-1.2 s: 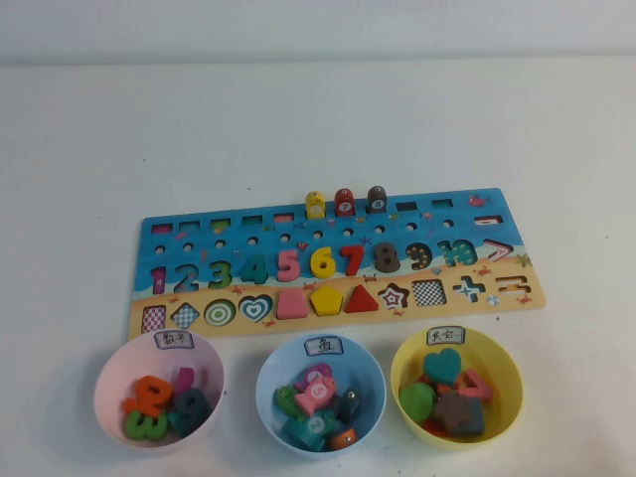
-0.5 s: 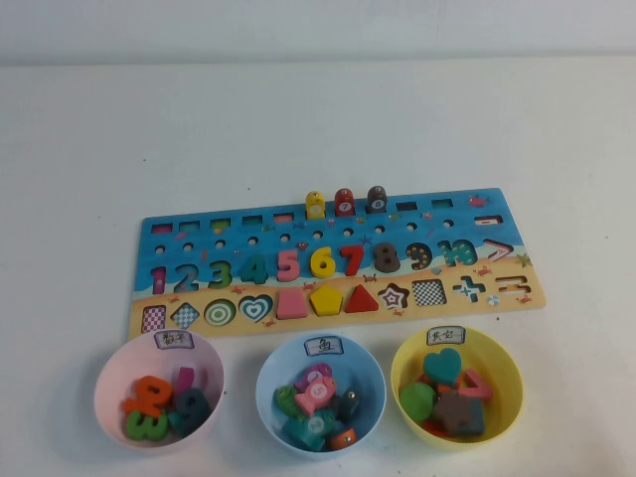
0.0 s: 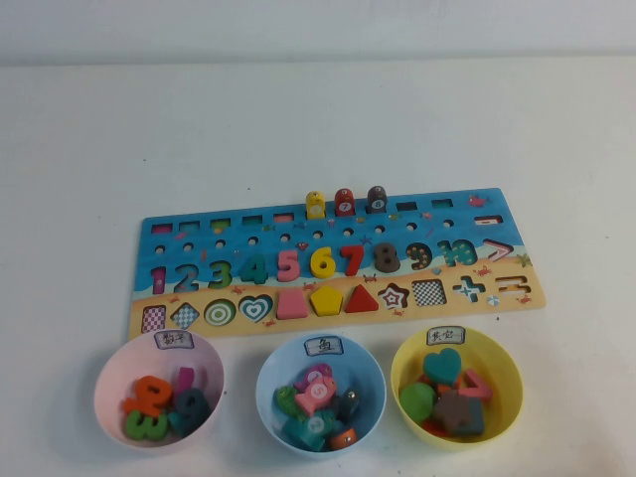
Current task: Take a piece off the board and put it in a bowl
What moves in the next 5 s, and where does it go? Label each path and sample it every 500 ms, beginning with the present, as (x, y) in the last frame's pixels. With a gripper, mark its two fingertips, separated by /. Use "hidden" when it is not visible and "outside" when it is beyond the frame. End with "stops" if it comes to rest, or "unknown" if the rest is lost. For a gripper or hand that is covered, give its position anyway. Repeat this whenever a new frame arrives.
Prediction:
teal number 4 piece: (254, 267) (254, 267) (254, 267) (254, 267) (254, 267) (254, 267) (254, 267) (254, 267) (251, 245) hidden hidden
robot's left gripper: outside outside (85, 254)/(85, 254) (243, 248)/(243, 248) (231, 250)/(261, 254) (238, 263)/(266, 265) (243, 271)/(269, 273) (243, 273)/(265, 276) (244, 256)/(264, 259) (195, 238)/(219, 243) (110, 393)/(137, 400)

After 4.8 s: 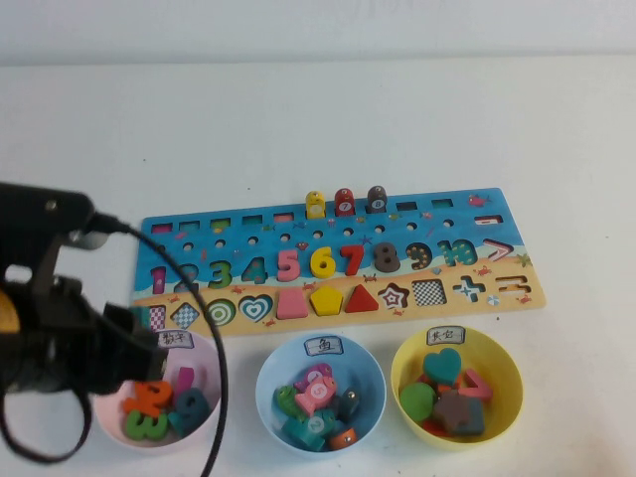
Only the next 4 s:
robot's left gripper: (118, 332)/(145, 337) (128, 412)/(153, 419) (154, 398)/(177, 405) (139, 372)/(178, 382) (84, 353)/(85, 354) (53, 363)/(53, 363) outside outside outside

